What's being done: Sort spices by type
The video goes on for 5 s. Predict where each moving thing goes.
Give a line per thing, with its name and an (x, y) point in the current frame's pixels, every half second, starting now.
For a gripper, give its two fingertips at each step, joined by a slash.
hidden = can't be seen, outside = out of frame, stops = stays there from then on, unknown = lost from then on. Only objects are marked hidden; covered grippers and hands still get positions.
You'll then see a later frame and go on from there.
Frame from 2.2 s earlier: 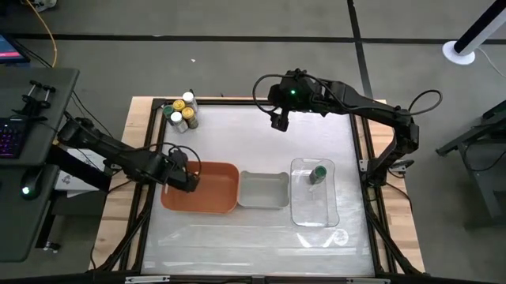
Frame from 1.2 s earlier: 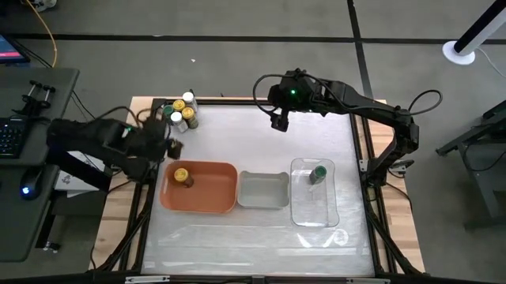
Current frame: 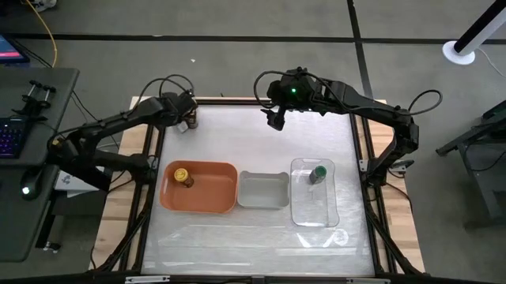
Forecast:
white-capped spice jar: (179, 121) (179, 121) (180, 121) (181, 121) (187, 127) (193, 133) hidden (256, 140) stops
robot's left gripper: (173, 114)/(173, 114) (174, 114)/(174, 114) (175, 112)/(175, 112) (178, 113)/(178, 113) (180, 120)/(180, 120) (193, 131)/(193, 131) (228, 133)/(228, 133) (258, 132)/(258, 132) (229, 107)/(229, 107) (187, 100)/(187, 100) (193, 107)/(193, 107)
robot's right gripper: (262, 110)/(270, 90) (262, 110)/(270, 90) (262, 110)/(270, 90) (261, 107)/(269, 87) (261, 107)/(270, 88) (262, 108)/(270, 88) (261, 107)/(270, 88) (266, 117)/(272, 98) (259, 130)/(261, 112) (255, 147)/(255, 130) (256, 150)/(258, 134)

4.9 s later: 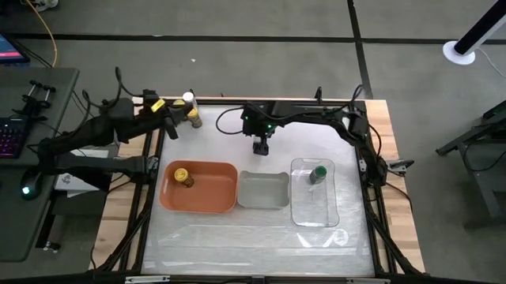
white-capped spice jar: (257, 142) hidden hidden hidden hidden hidden hidden hidden hidden (259, 164) (257, 155)
robot's left gripper: (193, 106)/(193, 106) (189, 105)/(189, 105) (191, 105)/(191, 105) (191, 105)/(191, 105) (191, 105)/(191, 105) (191, 105)/(191, 105) (191, 105)/(191, 105) (191, 105)/(191, 105) (191, 105)/(191, 105) (192, 105)/(192, 105) (233, 119)/(236, 128)
robot's right gripper: (255, 149)/(257, 133) (261, 145)/(261, 137) (276, 163)/(275, 153) (278, 185)/(280, 175) (282, 188)/(282, 179) (280, 192)/(281, 177) (271, 187)/(270, 172) (263, 196)/(260, 181) (265, 197)/(262, 183) (265, 184)/(264, 174) (264, 155)/(266, 145)

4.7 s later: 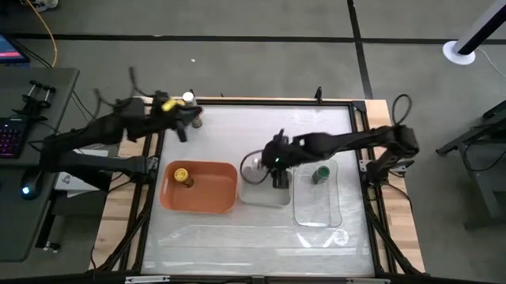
white-capped spice jar: (259, 164) (255, 149) (251, 133) (247, 118) (243, 116) (239, 114) (247, 121) (255, 128) (262, 133) (266, 130) (269, 126)
robot's left gripper: (203, 109)/(204, 110) (240, 120)/(243, 135) (236, 106)/(235, 126) (248, 102)/(246, 123) (252, 107)/(250, 122) (246, 107)/(247, 117) (256, 126)/(257, 135) (262, 126)/(262, 136) (262, 129)/(263, 139) (262, 129)/(263, 139) (248, 124)/(250, 145)
robot's right gripper: (268, 171)/(268, 161) (259, 147)/(262, 137) (251, 123)/(254, 112) (249, 126)/(250, 114) (246, 129)/(247, 118) (259, 131)/(263, 111) (258, 139)/(262, 121) (258, 138)/(263, 120) (257, 136)/(263, 120) (258, 135)/(261, 124) (267, 124)/(271, 114)

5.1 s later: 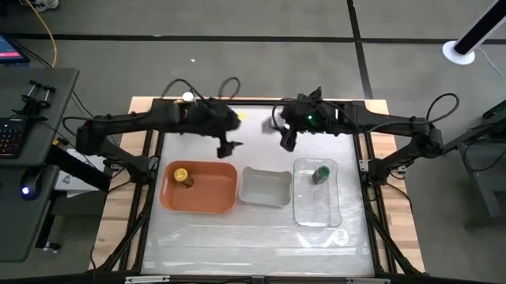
white-capped spice jar: (270, 125) hidden hidden hidden (281, 181) stops
robot's left gripper: (239, 122)/(242, 142) (207, 100)/(216, 115) (201, 100)/(210, 114) (201, 99)/(210, 113) (199, 97)/(209, 110) (189, 98)/(196, 101) (169, 105)/(169, 105) (161, 107)/(161, 107) (161, 103)/(161, 103) (164, 107)/(164, 107) (167, 115)/(167, 115)
robot's right gripper: (272, 126)/(276, 116) (278, 173)/(281, 163) (278, 182)/(282, 173) (277, 185)/(283, 173) (282, 186)/(288, 171) (276, 154)/(286, 140) (274, 145)/(284, 132) stops

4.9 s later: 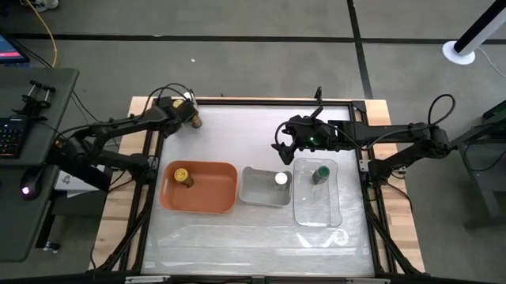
green-capped spice jar: hidden hidden hidden hidden (275, 141) (280, 144) (280, 144) (280, 144) (280, 142) (301, 149) hidden
robot's left gripper: (166, 112)/(166, 112) (180, 121)/(180, 121) (206, 130)/(206, 130) (244, 128)/(244, 128) (278, 127)/(278, 127) (250, 100)/(250, 100) (227, 104)/(227, 104) (231, 116)/(231, 116) (226, 114)/(226, 114) (215, 105)/(215, 105) (215, 101)/(215, 101)
robot's right gripper: (272, 145)/(282, 132) (272, 143)/(282, 130) (271, 139)/(281, 126) (271, 136)/(282, 123) (277, 129)/(287, 115) (284, 137)/(290, 122) (281, 148)/(281, 131) (278, 149)/(277, 133) (277, 148)/(278, 139) (296, 143)/(300, 134) (309, 181)/(310, 172)

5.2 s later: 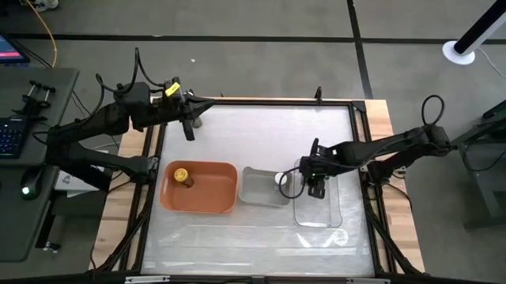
robot's left gripper: (215, 101)/(215, 101) (215, 101)/(215, 101) (215, 102)/(215, 102) (215, 102)/(215, 102) (213, 102)/(213, 102) (212, 103)/(212, 103) (212, 103)/(212, 103) (210, 104)/(210, 104) (189, 90)/(189, 90) (188, 104)/(188, 104) (190, 111)/(190, 111)
robot's right gripper: (307, 181)/(308, 172) (310, 178)/(311, 169) (309, 180)/(311, 171) (311, 182)/(313, 168) (312, 177)/(313, 164) (299, 179)/(299, 178) (302, 172)/(302, 172) (299, 164)/(299, 164) (289, 138)/(289, 138) stops

